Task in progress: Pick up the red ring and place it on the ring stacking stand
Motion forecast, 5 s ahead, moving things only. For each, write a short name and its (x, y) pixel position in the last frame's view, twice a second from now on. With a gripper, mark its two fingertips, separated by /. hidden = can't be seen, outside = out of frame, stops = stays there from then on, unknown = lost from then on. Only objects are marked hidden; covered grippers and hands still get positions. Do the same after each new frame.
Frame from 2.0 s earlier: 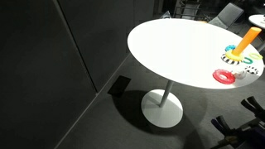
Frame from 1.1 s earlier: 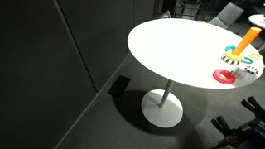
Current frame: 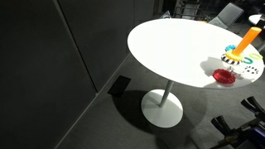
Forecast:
red ring: (224, 77) (224, 77) (224, 77) (224, 77) (224, 77) (224, 77) (224, 77) (224, 77) (224, 77) (223, 76) (228, 68)
gripper: outside/(260, 27) (259, 37)/(242, 42) (257, 42)/(241, 46) (254, 49)/(238, 53) (242, 58)/(227, 62) (236, 65)/(221, 69) (228, 71)/(214, 76) (223, 73)/(210, 79) (223, 74)/(211, 79) (221, 77)/(215, 79) (222, 71)/(218, 73)

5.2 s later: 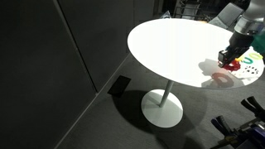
red ring: (229, 65) (241, 47) (252, 32) (258, 24) (261, 24) (260, 26) (259, 28) (257, 30) (253, 31) stops
gripper: (226, 65)/(221, 66) (236, 48)/(231, 49) (245, 32)/(239, 33) (252, 24)/(245, 25) (256, 23)/(249, 24) (255, 27)/(248, 28) (253, 29)/(247, 29) (253, 29)/(246, 29) (263, 28)/(243, 28) (263, 28)/(243, 28) (263, 25)/(245, 26)

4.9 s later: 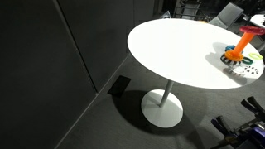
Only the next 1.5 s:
red ring: (252, 30) (254, 30) (248, 39) (239, 50)
gripper: (263, 26)/(244, 26) (262, 27)/(243, 27) (257, 31)/(240, 31) (259, 32)/(242, 32)

